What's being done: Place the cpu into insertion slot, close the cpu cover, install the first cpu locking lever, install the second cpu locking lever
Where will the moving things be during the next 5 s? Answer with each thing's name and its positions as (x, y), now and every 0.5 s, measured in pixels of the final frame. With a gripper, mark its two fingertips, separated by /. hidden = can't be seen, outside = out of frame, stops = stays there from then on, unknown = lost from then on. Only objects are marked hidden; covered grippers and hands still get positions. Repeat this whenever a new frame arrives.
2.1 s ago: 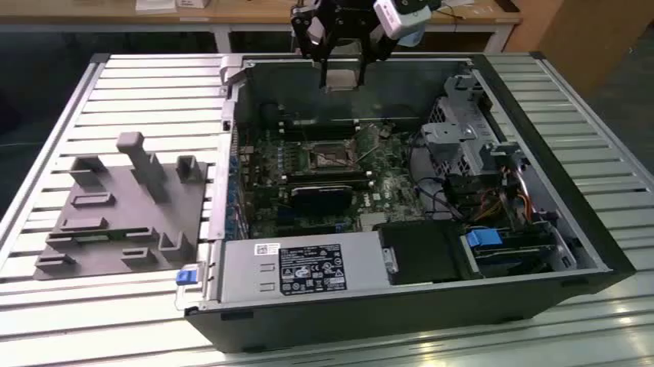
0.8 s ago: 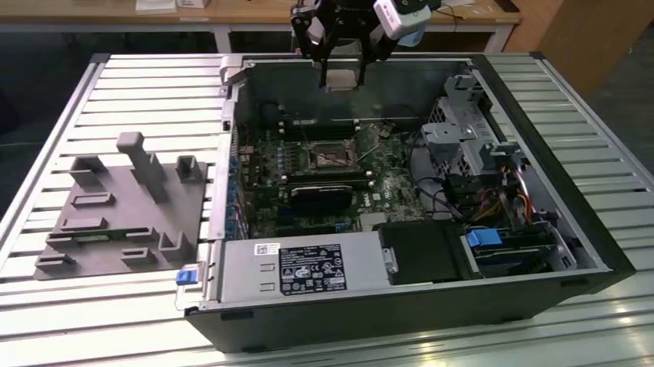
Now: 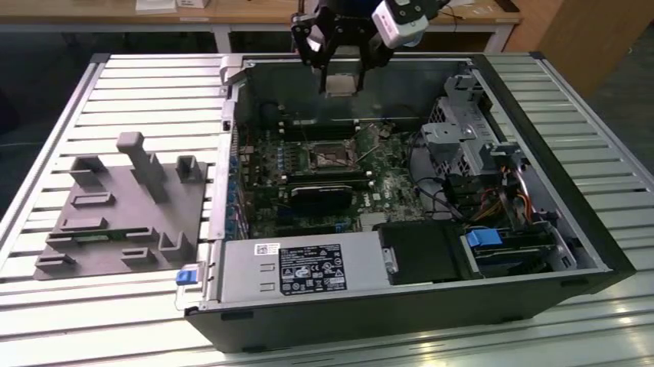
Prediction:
silver CPU chip: (340, 86) (340, 90) (340, 94) (339, 97) (339, 101) (339, 103) (339, 106) (339, 108) (339, 110) stops
gripper: (354, 96)/(325, 96) (354, 99)/(325, 99) (353, 103)/(325, 103) (353, 107)/(325, 107) (353, 110)/(325, 110) (353, 113)/(325, 111) (354, 115)/(326, 112) (354, 118)/(327, 113) (355, 121)/(328, 115) (355, 124)/(329, 116) (355, 127)/(330, 117)

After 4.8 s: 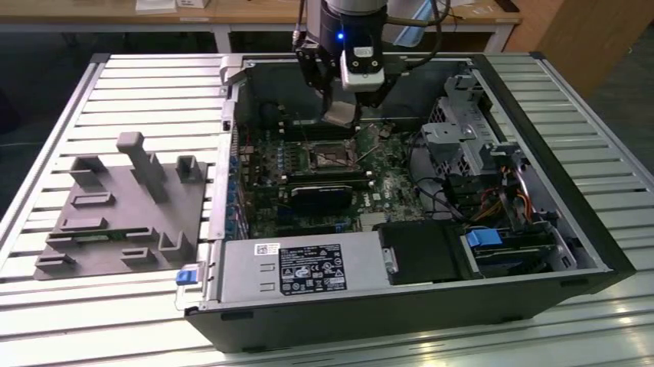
silver CPU chip: (340, 114) (341, 116) (341, 118) (341, 120) (341, 122) (341, 123) (341, 124) (342, 126) stops
gripper: (355, 126)/(330, 117) (355, 128)/(331, 118) (355, 131)/(332, 119) (355, 133)/(334, 120) (355, 135)/(335, 121) (354, 137)/(337, 122) (354, 140)/(338, 123) (353, 142)/(339, 124) (353, 143)/(341, 125) stops

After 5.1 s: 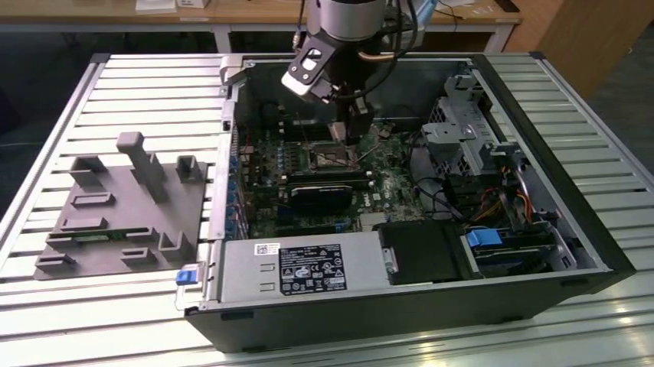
silver CPU chip: (343, 131) (343, 133) (343, 136) (342, 139) (342, 143) (341, 146) (339, 147) (338, 147) stops
gripper: (351, 148)/(344, 129) (350, 150)/(344, 131) (349, 153)/(343, 134) (348, 157)/(343, 138) (347, 160)/(342, 141) (345, 163)/(340, 144) (343, 162)/(338, 144) (341, 161)/(337, 143) (340, 163)/(335, 144) stops

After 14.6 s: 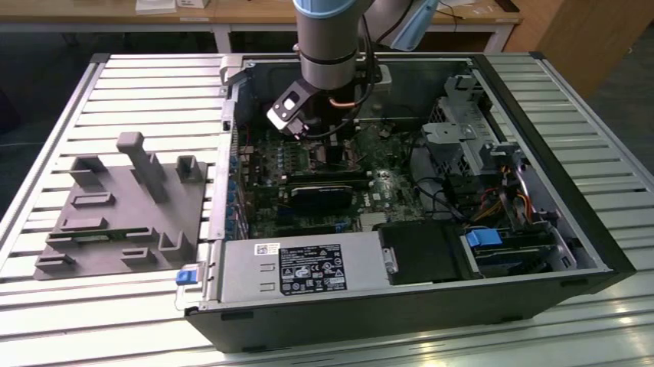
gripper: (332, 168)/(330, 147) (332, 167)/(330, 145) (333, 165)/(330, 143) (333, 163)/(330, 142) (333, 163)/(330, 141) (333, 162)/(330, 143) (332, 159)/(331, 147) stops

